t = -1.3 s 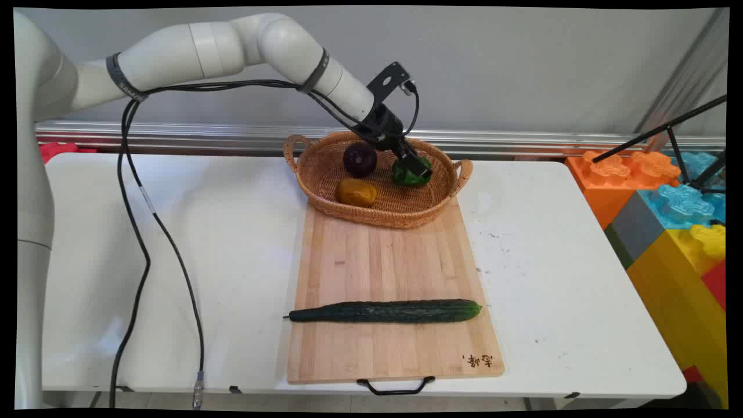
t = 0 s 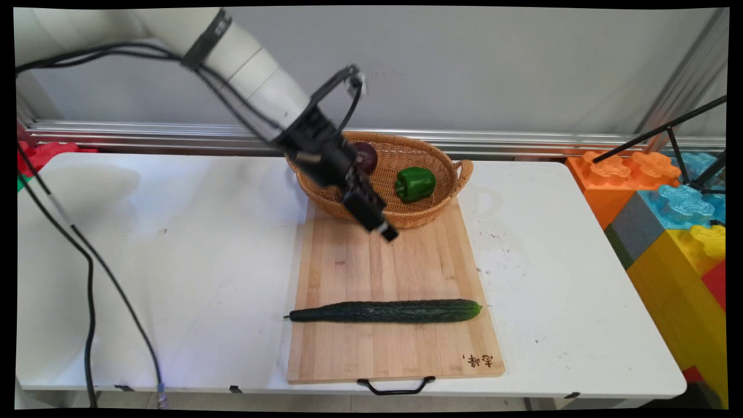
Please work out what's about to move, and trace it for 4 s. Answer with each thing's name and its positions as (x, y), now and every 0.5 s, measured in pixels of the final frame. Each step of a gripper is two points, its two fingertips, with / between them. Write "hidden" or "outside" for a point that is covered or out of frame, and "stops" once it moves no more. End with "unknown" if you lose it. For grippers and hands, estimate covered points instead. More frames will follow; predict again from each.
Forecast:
green cucumber: (387, 311) (387, 311) (387, 311) (387, 311) (388, 318) (405, 290) (424, 232) (429, 172) (419, 163)
robot gripper: (392, 237)/(383, 206) (382, 303)/(381, 261) (388, 327)/(388, 281) (392, 335)/(393, 295) (390, 331)/(393, 307) (403, 300)/(406, 281) (418, 242)/(422, 224) (420, 180)/(425, 164) (410, 168)/(414, 153)

